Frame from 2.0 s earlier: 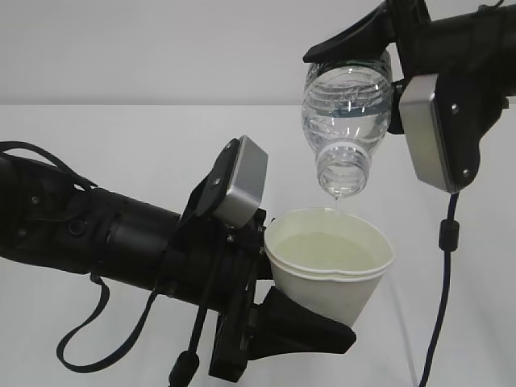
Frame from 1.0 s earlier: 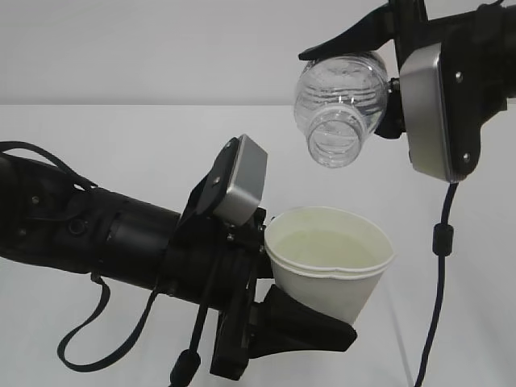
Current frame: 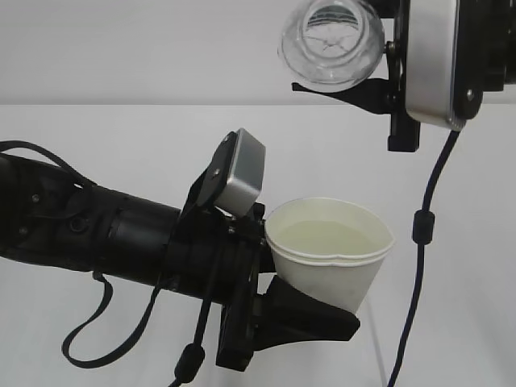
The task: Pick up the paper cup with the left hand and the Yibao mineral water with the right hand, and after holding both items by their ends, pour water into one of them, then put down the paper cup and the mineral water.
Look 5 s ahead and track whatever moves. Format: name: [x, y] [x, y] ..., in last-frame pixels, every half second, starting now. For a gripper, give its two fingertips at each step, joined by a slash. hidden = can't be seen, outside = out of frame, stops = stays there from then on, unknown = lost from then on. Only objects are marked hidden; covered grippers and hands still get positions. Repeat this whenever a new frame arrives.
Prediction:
clear water bottle with green label: [332, 44] [337, 26] [343, 12] [350, 7] [357, 4] [363, 2] [369, 0] [380, 1] [385, 8] [374, 32] [374, 45]
robot's right gripper: [303, 80]/[303, 24] [305, 66]/[312, 13] [313, 61]/[326, 14] [316, 53]/[332, 11] [324, 47]/[344, 11] [327, 44]/[349, 11] [332, 39]/[357, 12] [344, 36]/[370, 12] [356, 40]/[384, 16] [343, 87]/[367, 66] [341, 92]/[365, 73]

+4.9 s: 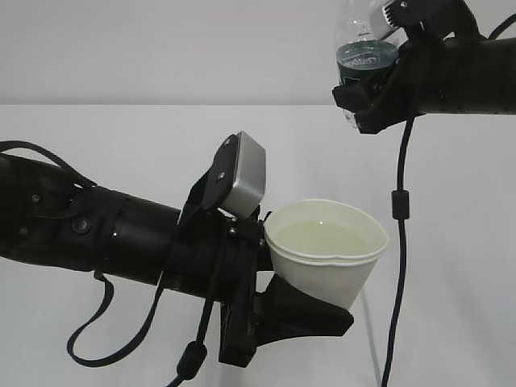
clear water bottle with green label: [368, 48] [391, 36] [412, 34] [434, 44] [459, 68] [483, 86] [499, 94] [503, 98] [499, 110] [495, 116] [492, 111]
robot's right gripper: [340, 96]/[364, 76] [359, 79]/[384, 63] [377, 71]/[403, 56] [397, 80]/[425, 69] [419, 103]/[450, 94] [440, 123]/[473, 116] [460, 118]/[495, 112] [470, 119]/[506, 115] [464, 138]/[499, 133] [461, 143]/[493, 138] [452, 140]/[483, 136]

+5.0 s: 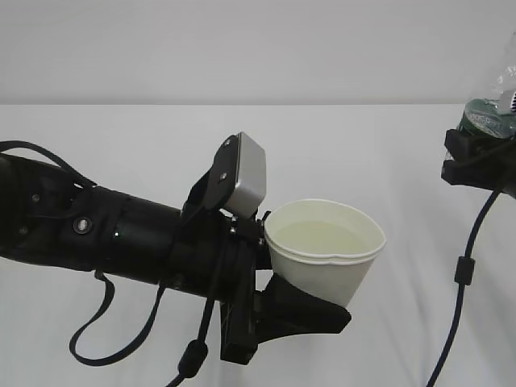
clear water bottle with green label: [492, 111] [472, 117] [455, 129] [445, 135] [439, 139] [429, 148] [423, 152] [416, 155] stops
robot's right gripper: [452, 140]/[483, 136] [435, 145]/[465, 141] [421, 158]/[448, 154] [415, 158]/[442, 154] [410, 164]/[436, 160] [405, 173]/[430, 169] [398, 177]/[422, 173] [390, 175]/[414, 170] [380, 178]/[415, 170] [384, 176]/[420, 169] [389, 192]/[425, 186]

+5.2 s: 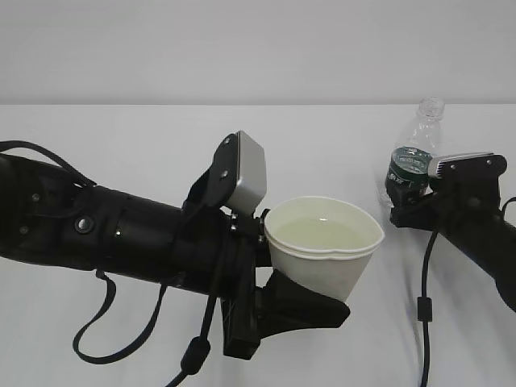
white paper cup: [321, 255] [321, 254] [321, 245] [317, 223] [307, 189] [293, 170] [267, 158] [226, 137] [212, 141] [204, 152] [178, 141]
robot's left gripper: [329, 270]/[341, 310] [329, 270]/[341, 310] [329, 269]/[341, 310] [326, 245]/[342, 280] [315, 202]/[335, 232] [302, 187]/[325, 212] [271, 173]/[294, 191] [233, 152]/[256, 167] [219, 154]/[242, 167] [209, 166]/[232, 176] [178, 155]/[202, 164]
robot's right gripper: [392, 188]/[429, 182] [400, 188]/[439, 182] [409, 178]/[449, 171] [416, 185]/[458, 178] [423, 186]/[466, 179] [426, 191]/[469, 184] [423, 193]/[466, 185] [419, 194]/[462, 185] [410, 198]/[451, 186] stops

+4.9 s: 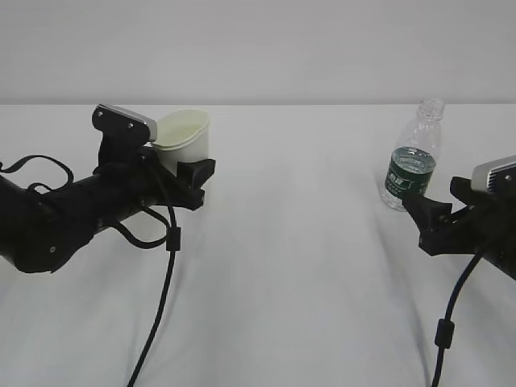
white paper cup: [184, 143] [148, 133] [120, 131] [104, 136] [102, 147] [100, 162] [98, 168] [99, 173] [98, 175] stops
robot's left gripper: [183, 156]/[208, 165] [148, 147]/[173, 154] [122, 142]/[147, 148] [104, 148]/[129, 152] [105, 157]/[130, 160] [100, 173]/[125, 175] [96, 181]/[121, 183] [97, 185]/[122, 187] [95, 186]/[125, 188] [93, 187]/[126, 189] [86, 186]/[120, 189]

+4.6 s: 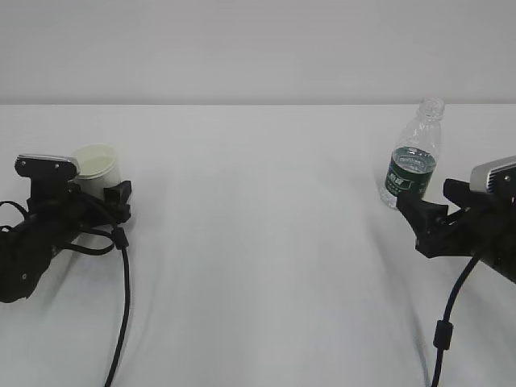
robot's left gripper: [92, 183]/[125, 186] [85, 185]/[119, 188] [82, 176]/[117, 179] [75, 181]/[110, 184] [65, 185]/[102, 188] [60, 176]/[97, 179] [55, 171]/[93, 174] [46, 166]/[85, 169] [32, 138]/[74, 142] [12, 106]/[56, 109] outside/[40, 87]
robot's right gripper: [403, 200]/[443, 188] [402, 201]/[442, 189] [400, 201]/[439, 190] [400, 201]/[439, 190] [400, 201]/[439, 190] [400, 201]/[439, 190] [418, 173]/[461, 164] [460, 157]/[511, 150] [481, 139]/outside [501, 121]/outside [514, 109]/outside

